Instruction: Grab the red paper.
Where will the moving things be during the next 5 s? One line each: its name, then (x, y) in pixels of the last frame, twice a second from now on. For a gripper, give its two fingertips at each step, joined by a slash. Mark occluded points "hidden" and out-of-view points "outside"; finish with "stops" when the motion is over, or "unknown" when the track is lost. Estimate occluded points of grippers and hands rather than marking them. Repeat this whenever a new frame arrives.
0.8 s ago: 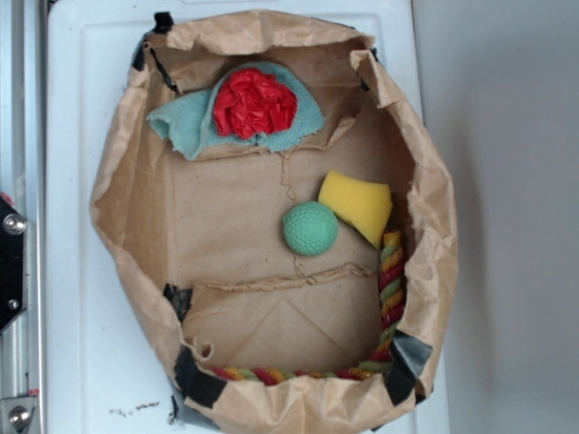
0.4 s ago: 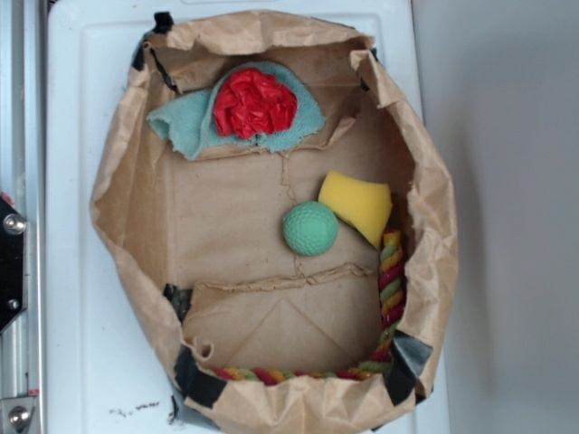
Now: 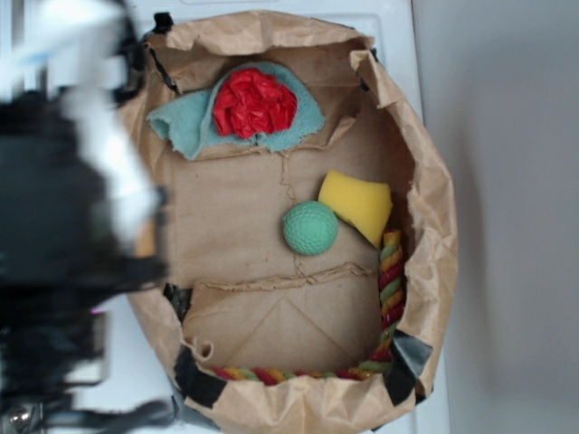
crumpled red paper: (254, 103) (254, 103) (254, 103) (254, 103) (255, 102) (257, 101) (247, 99) (234, 99) (242, 98) (252, 98) (254, 100)
black robot gripper: (95, 371)/(95, 203) (150, 322)/(152, 164) (204, 274)/(208, 124) (259, 225)/(265, 85) (278, 201)/(283, 71) (288, 183)/(292, 65) (262, 175)/(269, 61) (236, 168)/(246, 57) (241, 157)/(251, 54) (254, 152)/(261, 52) (261, 138)/(267, 66)

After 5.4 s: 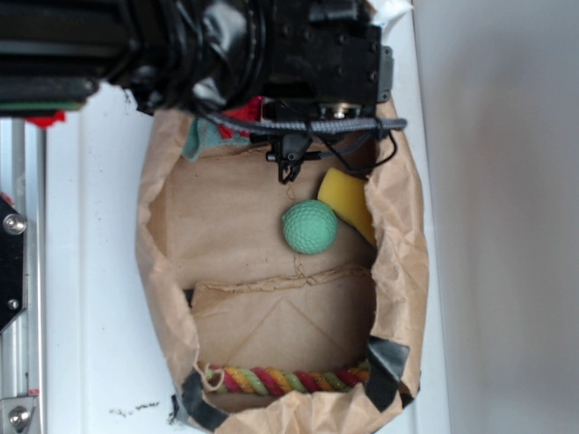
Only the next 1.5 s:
crumpled red paper: (254, 103) (229, 123) (203, 142) (177, 162)
black robot gripper: (266, 125)/(271, 80) (242, 142)/(246, 100) (217, 160)/(222, 120) (193, 177)/(198, 141)

